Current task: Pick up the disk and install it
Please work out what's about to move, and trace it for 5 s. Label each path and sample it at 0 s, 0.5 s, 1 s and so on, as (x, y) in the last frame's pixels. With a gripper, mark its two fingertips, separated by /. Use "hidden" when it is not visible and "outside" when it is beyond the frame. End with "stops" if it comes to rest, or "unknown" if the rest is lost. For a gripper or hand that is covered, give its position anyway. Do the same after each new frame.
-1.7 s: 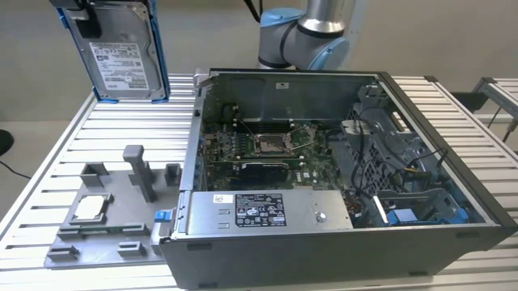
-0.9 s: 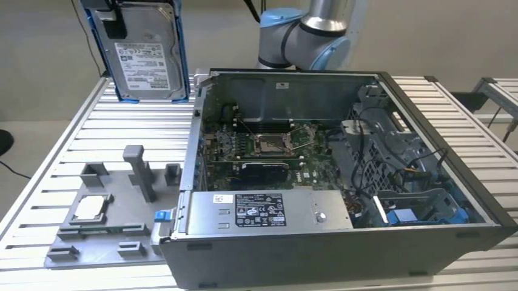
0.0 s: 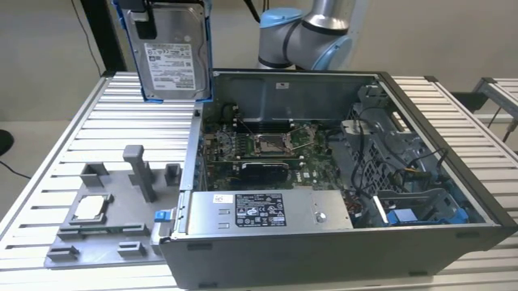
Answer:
hard disk in blue caddy: (168, 50) (183, 51) (197, 52) (210, 53) (224, 55) (237, 56) (246, 59) (255, 63) (262, 69) (269, 74) (277, 79)
gripper: (155, 32)/(155, 32) (170, 33)/(170, 33) (183, 34)/(183, 34) (198, 35)/(198, 35) (210, 36)/(210, 36) (222, 39)/(222, 39) (231, 41)/(231, 41) (239, 45)/(239, 45) (245, 50)/(245, 50) (252, 55)/(252, 55) (260, 61)/(260, 61)

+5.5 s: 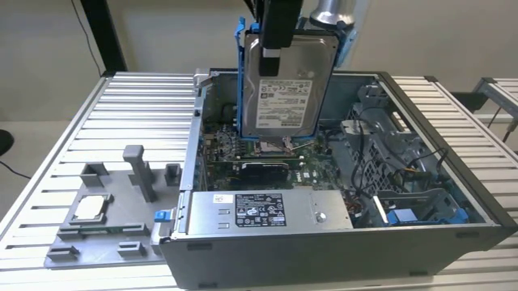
hard disk in blue caddy: (287, 85) (297, 90) (309, 95) (322, 99) (337, 105) (350, 109) (367, 113) (383, 117) (399, 120) (414, 125) (425, 129)
gripper: (269, 66)/(269, 66) (280, 71)/(280, 71) (292, 75)/(292, 75) (305, 80)/(305, 80) (318, 85)/(318, 85) (332, 89)/(332, 89) (348, 93)/(348, 93) (364, 97)/(364, 97) (382, 102)/(382, 102) (399, 107)/(399, 107) (412, 111)/(412, 111)

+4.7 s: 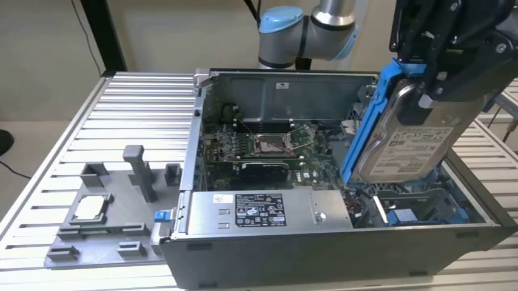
hard disk in blue caddy: (418, 127) (430, 130) (439, 131) (444, 132) (446, 132) (450, 134) (457, 137) (466, 139) (470, 141) (472, 143) (471, 145)
gripper: (404, 109)/(404, 109) (417, 112)/(417, 112) (427, 113)/(427, 113) (431, 113)/(431, 113) (433, 114)/(433, 114) (437, 117)/(437, 117) (445, 119)/(445, 119) (456, 121)/(456, 121) (463, 124)/(463, 124) stops

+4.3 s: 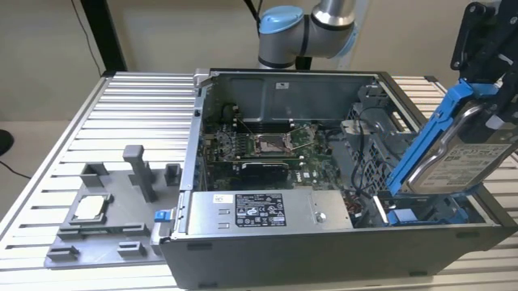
hard disk in blue caddy: (472, 142) (471, 144) (470, 147) (469, 149) (468, 151) (467, 154) (467, 154) (465, 156) (463, 158) (461, 160) (458, 162)
gripper: (463, 125)/(463, 125) (462, 124)/(462, 124) (464, 124)/(464, 124) (463, 128)/(463, 128) (460, 133)/(460, 133) (459, 135)/(459, 135) (459, 136)/(459, 136) (457, 137)/(457, 137) (456, 140)/(456, 140) (454, 143)/(454, 143) (451, 146)/(451, 146)

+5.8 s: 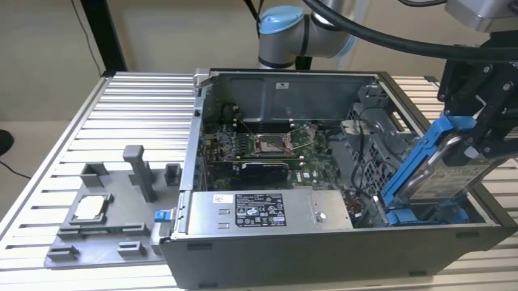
hard disk in blue caddy: (455, 166) (453, 167) (451, 168) (450, 169) (448, 172) (446, 174) (444, 176) (439, 180) (427, 190) (414, 201) (402, 217)
gripper: (448, 148)/(448, 148) (447, 148)/(447, 148) (445, 150)/(445, 150) (443, 152)/(443, 152) (441, 155)/(441, 155) (438, 158)/(438, 158) (436, 160)/(436, 160) (435, 161)/(435, 161) (435, 161)/(435, 161) (424, 129)/(462, 186) (424, 129)/(461, 186)

